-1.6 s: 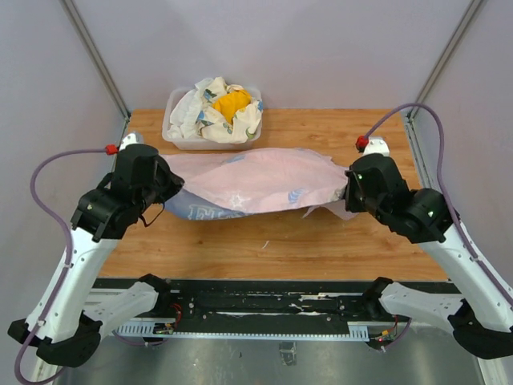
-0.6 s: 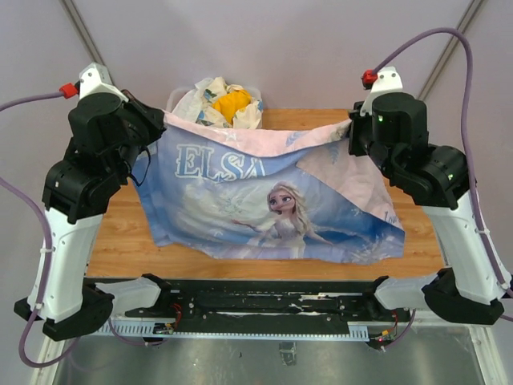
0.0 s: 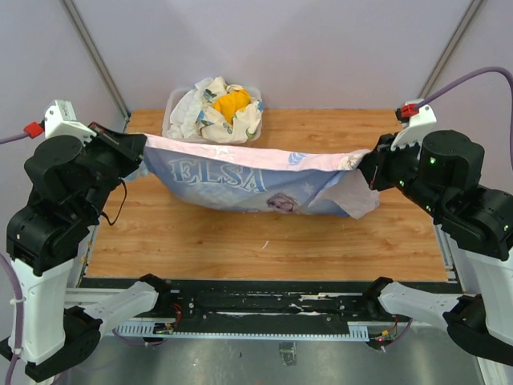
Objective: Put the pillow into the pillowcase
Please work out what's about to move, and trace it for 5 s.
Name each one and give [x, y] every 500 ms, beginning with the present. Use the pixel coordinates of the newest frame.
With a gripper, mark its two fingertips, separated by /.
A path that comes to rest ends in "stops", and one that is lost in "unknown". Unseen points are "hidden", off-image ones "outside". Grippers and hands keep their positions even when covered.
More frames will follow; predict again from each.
blue and pink Elsa pillowcase: [258, 180] [261, 193] [264, 207] [265, 206] [266, 204] [266, 204] [266, 204] [267, 203] [270, 201] stops
robot's left gripper: [144, 133]/[144, 133] [152, 126]/[152, 126] [175, 128]/[175, 128] [175, 117]/[185, 110] [181, 138]/[195, 129] [210, 174]/[224, 166] stops
robot's right gripper: [358, 158]/[359, 158] [354, 151]/[356, 151] [331, 140]/[332, 140] [309, 124]/[324, 126] [319, 147]/[336, 148] [318, 157]/[335, 155] [318, 163]/[335, 160] [316, 167]/[333, 164] [324, 157]/[324, 157] [371, 145]/[372, 145] [352, 133]/[369, 136]

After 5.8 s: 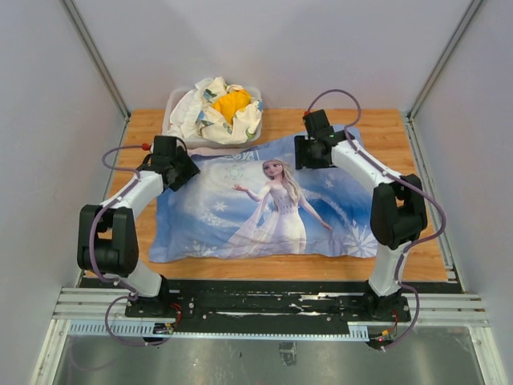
blue and pink Elsa pillowcase: [273, 198] [274, 212] [274, 218] stops
robot's left gripper: [187, 181]/[199, 171] [197, 188]/[211, 180] [195, 200]/[210, 192] [184, 184]/[198, 174] [176, 192]/[189, 182] [174, 178]/[185, 168] [159, 151]/[168, 140] [167, 167]/[174, 159] [186, 172]/[191, 168] [181, 156]/[185, 152] [173, 154]/[180, 148]
robot's right gripper: [299, 168]/[314, 167] [295, 194]/[309, 192] [295, 199]/[310, 197] [297, 195]/[313, 192] [293, 195]/[310, 192] [294, 198]/[311, 195] [295, 199]/[311, 197] [294, 200]/[311, 197] [294, 200]/[311, 197] [294, 201]/[310, 198] [295, 198]/[316, 194]

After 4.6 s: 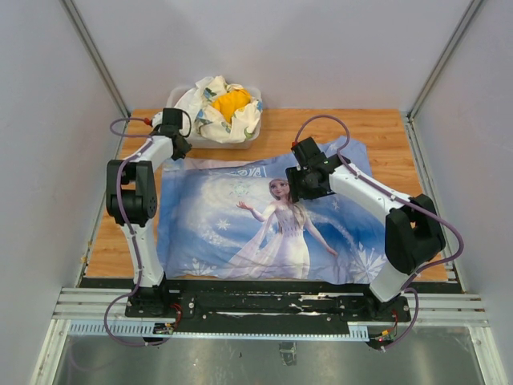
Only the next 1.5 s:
robot's left gripper: [180, 155]/[184, 151] [169, 147]/[178, 138] [164, 158]/[181, 144] [161, 166]/[183, 151]
robot's right gripper: [294, 201]/[311, 198] [297, 193]/[321, 189] [312, 171]/[342, 169] [319, 165]/[350, 164]

